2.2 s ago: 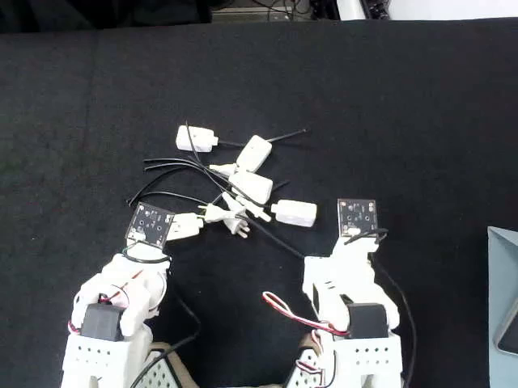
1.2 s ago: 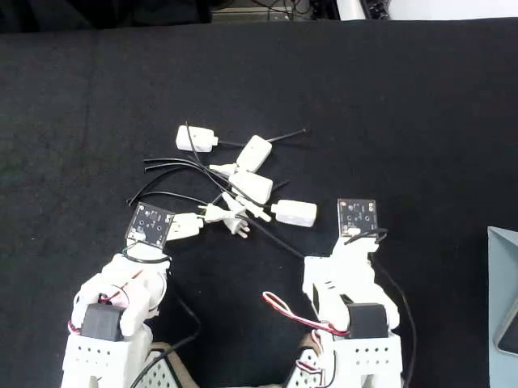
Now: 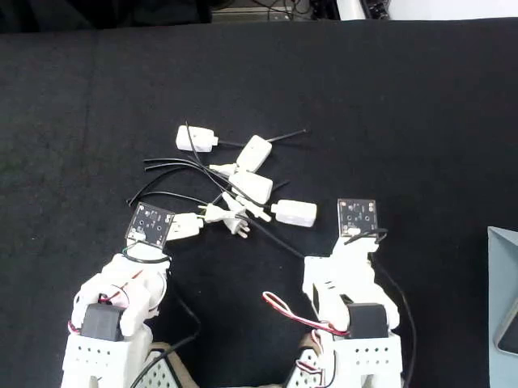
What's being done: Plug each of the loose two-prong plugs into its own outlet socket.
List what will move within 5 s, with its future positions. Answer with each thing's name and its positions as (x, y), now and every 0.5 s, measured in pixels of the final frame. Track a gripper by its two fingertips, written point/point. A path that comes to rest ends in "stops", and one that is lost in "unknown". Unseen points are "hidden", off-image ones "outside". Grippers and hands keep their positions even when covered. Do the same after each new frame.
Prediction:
left gripper: (151, 273)/(157, 276) (132, 273)/(139, 274) (114, 272)/(122, 273) (109, 272)/(117, 272) stops
right gripper: (338, 271)/(330, 271) (319, 246)/(311, 247) (300, 222)/(292, 224) (253, 203)/(240, 211) (239, 207)/(220, 220) (239, 209)/(218, 225) (236, 211)/(215, 227) (233, 216)/(214, 232) (240, 225)/(224, 240) (242, 227)/(225, 241) (238, 224)/(221, 238)

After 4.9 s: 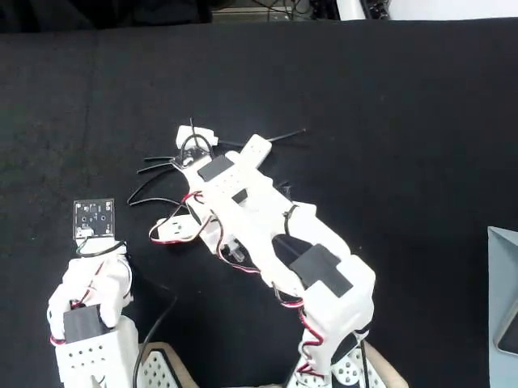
left gripper: (109, 272)/(117, 272) (109, 272)/(117, 272) (109, 272)/(117, 272) (109, 272)/(117, 272) (109, 272)/(117, 272) (108, 270)/(116, 270) (102, 258)/(110, 258) (96, 226)/(104, 226) (129, 208)/(138, 210) (148, 217)/(173, 227) (172, 220)/(195, 238)
right gripper: (240, 226)/(223, 240) (231, 216)/(215, 230) (233, 218)/(217, 232) (229, 213)/(214, 227) (228, 214)/(215, 226) (217, 215)/(209, 223) (193, 208)/(185, 216) (222, 185)/(212, 190) (266, 171)/(257, 169) stops

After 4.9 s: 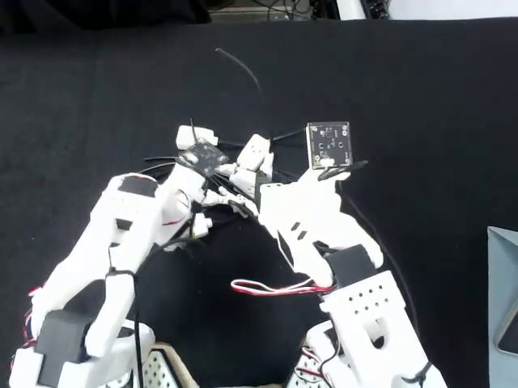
white two-prong plug with black cord: (265, 168) (265, 168) (266, 170) (266, 170) (277, 165) stops
white outlet socket with black cord: (189, 229) (189, 228) (185, 218) hidden hidden hidden (185, 254) (185, 254) (185, 254) (185, 249) (184, 241)
white two-prong plug with black cord: (234, 204) (234, 204) (235, 196) (244, 202) (251, 207) stops
white two-prong plug with black cord: (211, 198) (211, 198) (211, 192) hidden (205, 179) stops
left gripper: (171, 219)/(193, 236) (175, 222)/(202, 244) (178, 212)/(197, 230) (165, 225)/(184, 240) (150, 225)/(171, 238) (165, 244)/(186, 262) (160, 244)/(184, 256) (164, 246)/(190, 262) (172, 252)/(198, 274) (172, 247)/(196, 268) (172, 239)/(195, 258)
right gripper: (267, 174)/(257, 172) (267, 174)/(257, 172) (268, 175)/(258, 174) (268, 175)/(258, 174) (280, 172)/(270, 169) stops

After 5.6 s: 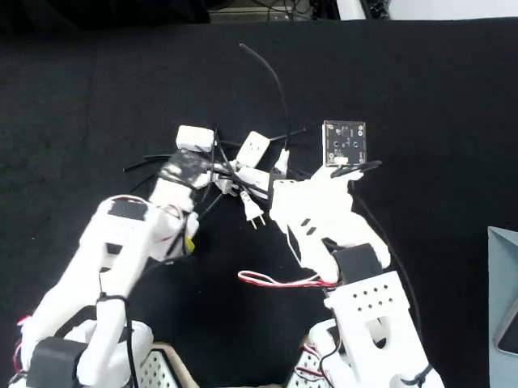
white two-prong plug with black cord: (281, 164) (281, 164) (281, 164) (281, 164) (281, 164) (281, 164) (281, 164) (281, 164) (281, 164) (277, 167) (257, 179)
white outlet socket with black cord: (184, 232) (151, 213) (149, 212) hidden hidden hidden hidden hidden hidden hidden (188, 242)
left gripper: (172, 230)/(193, 247) (146, 211)/(172, 224) (144, 209)/(172, 221) (156, 214)/(183, 227) (168, 219)/(193, 233) (173, 222)/(200, 238) (177, 225)/(206, 242) (179, 229)/(205, 247) (179, 234)/(200, 252) (175, 236)/(194, 255) (149, 229)/(179, 243)
right gripper: (282, 171)/(273, 168) (282, 171)/(273, 168) (282, 171)/(273, 168) (282, 171)/(273, 168) (282, 171)/(273, 168) (282, 171)/(273, 168) (282, 171)/(273, 168) (282, 171)/(273, 168) (282, 171)/(273, 168) (279, 173)/(269, 171) (261, 184)/(251, 183)

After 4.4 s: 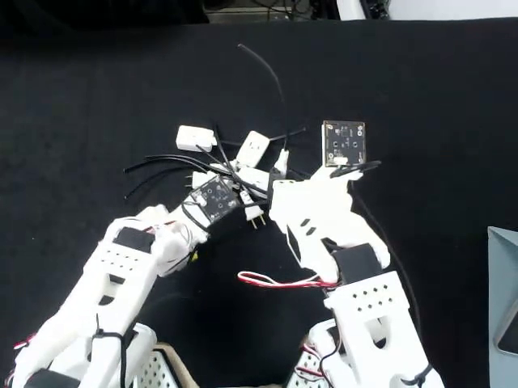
white two-prong plug with black cord: (281, 164) (261, 176) (210, 205) (180, 230) (212, 185) (237, 177) (252, 174) (253, 175) (223, 197) hidden hidden
white outlet socket with black cord: hidden (188, 242) (185, 242) (185, 242) (187, 242) (188, 242) hidden (205, 217) stops
left gripper: (180, 238)/(197, 257) (154, 231)/(182, 245) (87, 229)/(130, 229) (80, 242)/(126, 235) (134, 241)/(173, 250) (160, 232)/(193, 254) (182, 212)/(208, 235) (191, 209)/(217, 229) (164, 191)/(197, 197) (171, 194)/(205, 203) (173, 204)/(207, 217)
right gripper: (282, 171)/(273, 168) (265, 182)/(254, 181) (215, 210)/(204, 213) (186, 233)/(177, 238) (216, 190)/(206, 192) (241, 180)/(230, 180) (256, 177)/(245, 175) (257, 179)/(247, 177) (228, 203)/(217, 204) (223, 215)/(213, 219) (224, 222)/(215, 227)

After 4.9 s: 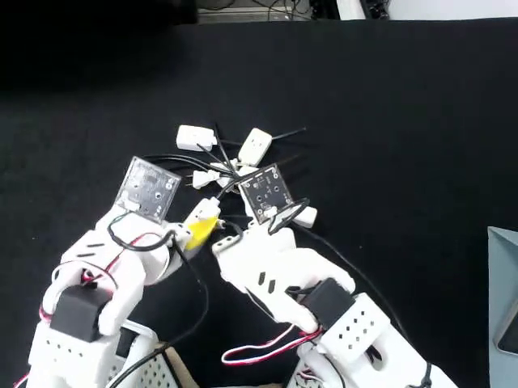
white two-prong plug with black cord: hidden hidden (205, 225) (201, 220) (200, 226) (201, 226) hidden hidden hidden hidden (202, 103)
white outlet socket with black cord: (202, 217) (201, 217) (200, 217) (200, 217) (201, 218) hidden hidden hidden hidden hidden (227, 97)
left gripper: (185, 202)/(218, 217) (124, 210)/(167, 214) (86, 215)/(135, 213) stops
right gripper: (226, 221)/(217, 226) (217, 223)/(208, 229) (211, 221)/(203, 229) (207, 216)/(199, 224) (207, 221)/(199, 230) (209, 221)/(201, 230) (205, 209)/(197, 218) (218, 159)/(210, 167) (225, 124)/(216, 131) (219, 114)/(210, 121) (213, 103)/(204, 110)

